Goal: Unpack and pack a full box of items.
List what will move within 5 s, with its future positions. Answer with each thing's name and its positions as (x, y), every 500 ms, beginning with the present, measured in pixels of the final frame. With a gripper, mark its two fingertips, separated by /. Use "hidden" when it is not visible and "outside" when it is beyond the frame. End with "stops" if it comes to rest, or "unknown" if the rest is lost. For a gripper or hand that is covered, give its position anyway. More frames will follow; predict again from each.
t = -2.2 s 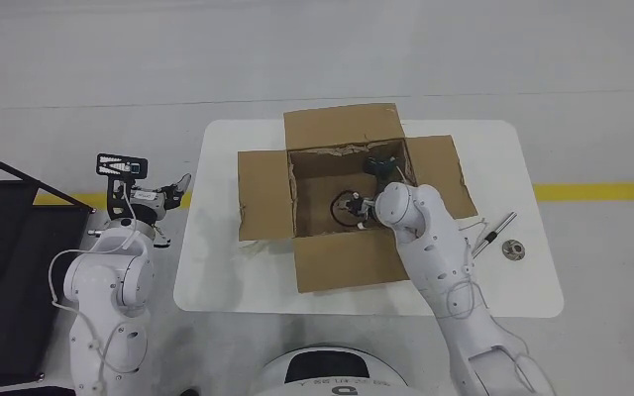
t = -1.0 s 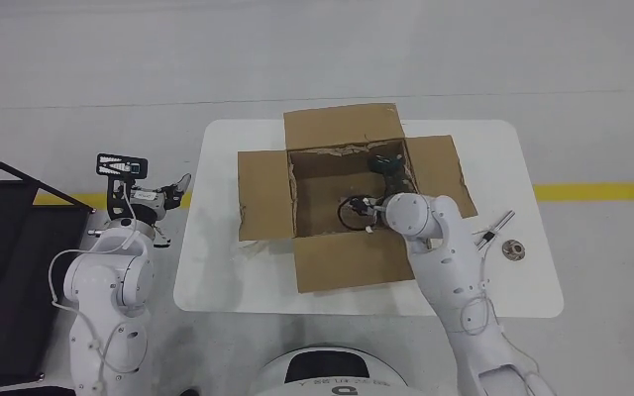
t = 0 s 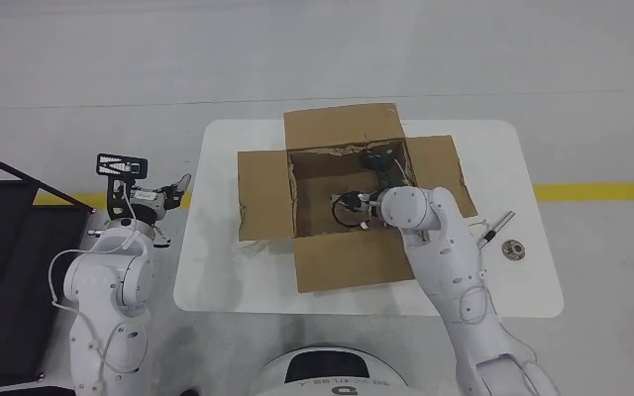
white ring: (349, 204) (347, 204) (347, 205) (353, 209) (352, 210) (352, 210) (357, 211) (362, 213) (361, 212) hidden hidden
robot's right gripper: (330, 197)/(375, 203) (349, 204)/(397, 217) (329, 199)/(375, 208) (345, 207)/(393, 217) (343, 213)/(391, 224) (344, 207)/(376, 212) (352, 209)/(398, 220) (354, 211)/(403, 222) (345, 210)/(393, 219) (358, 219)/(399, 227) (355, 217)/(403, 226)

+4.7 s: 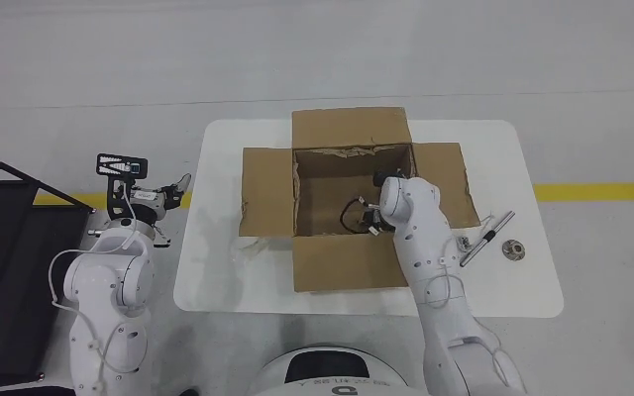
white ring: hidden hidden hidden hidden hidden (371, 194) (406, 205) (451, 219) (488, 235) (491, 260) (486, 265)
robot's right gripper: (356, 221)/(406, 229) (361, 217)/(396, 224) (378, 217)/(379, 217) (374, 221)/(393, 225) (380, 222)/(380, 222) (374, 203)/(375, 203) (457, 194)/(458, 195) (470, 206)/(470, 206) (501, 241)/(501, 241) (500, 264)/(501, 264) (495, 269)/(496, 270)

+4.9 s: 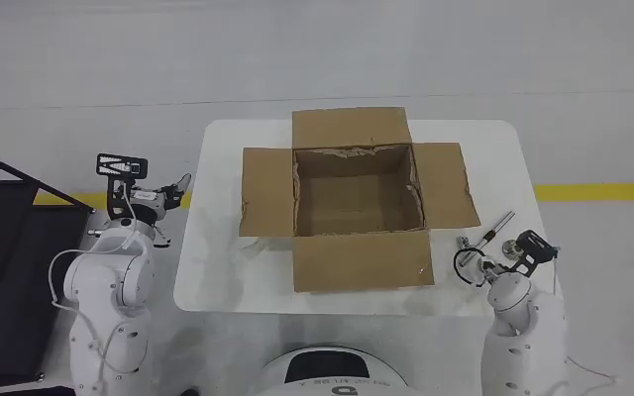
white ring: (486, 264) (486, 268) (488, 267) (489, 266) (489, 266) (489, 266) (490, 262) (496, 247) (501, 233) (492, 219) (424, 212)
robot's right gripper: (495, 268)/(495, 268) (488, 266)/(498, 275) (494, 254)/(511, 273) (494, 254)/(511, 273) (488, 251)/(518, 286) (489, 255)/(514, 284) (496, 264)/(504, 273) (514, 266)/(515, 266) (508, 268)/(509, 268) (494, 210)/(495, 211) (381, 192)/(382, 192)

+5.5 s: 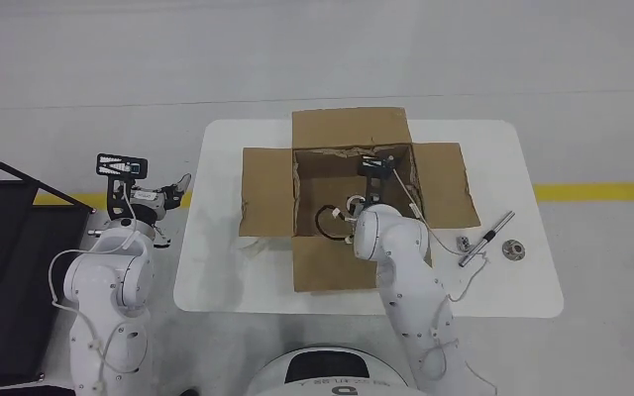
white ring: (356, 205) hidden (394, 226) stops
round metal flange: (513, 249) (513, 249) hidden hidden (513, 249) (513, 249) (513, 249) hidden hidden (514, 242) (498, 233)
robot's right gripper: (364, 203)/(364, 203) (359, 196)/(391, 204) (457, 183)/(491, 212) (519, 222)/(538, 266) (508, 236)/(519, 257) (512, 236)/(523, 256) (516, 235)/(528, 255) (515, 233)/(530, 253) (511, 240)/(522, 253) (525, 243)/(530, 250) (509, 224)/(510, 230)

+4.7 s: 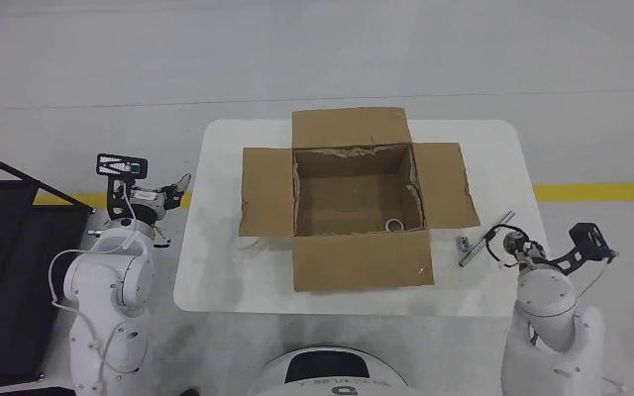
round metal flange: (514, 242) (488, 228) (449, 213) (408, 198) (368, 187) hidden hidden (359, 206) (359, 206) (359, 206) (353, 205)
robot's right gripper: (523, 236)/(527, 242) (495, 218)/(496, 223) (480, 217)/(481, 222) (424, 191)/(425, 195) (356, 183)/(360, 188) (358, 189)/(364, 193) (356, 189)/(373, 200) (394, 167)/(417, 195) (477, 198)/(479, 222) (434, 194)/(443, 215) (447, 195)/(456, 220)

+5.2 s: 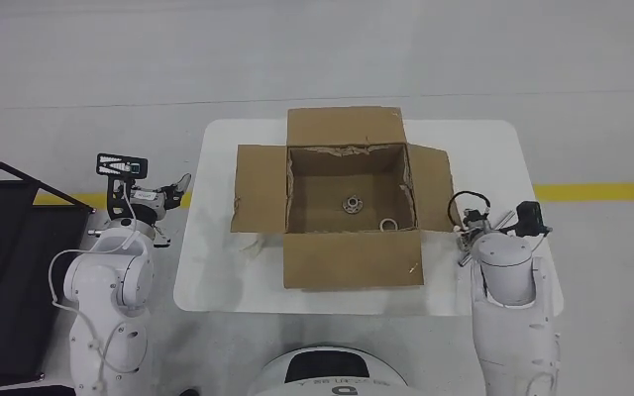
small metal fitting: (464, 244) (464, 244) (464, 244) (465, 243) (483, 215) (432, 199) (396, 192) (372, 193) (368, 198) (364, 204) (362, 207)
robot's right gripper: (466, 205)/(472, 231) (469, 230)/(476, 251) (469, 230)/(475, 247) (469, 238)/(470, 239) (489, 216)/(489, 217) (451, 199)/(451, 199) (378, 187)/(378, 188) (377, 185)/(377, 186) (371, 190)/(376, 193) (390, 158)/(422, 201) (473, 205)/(486, 245)

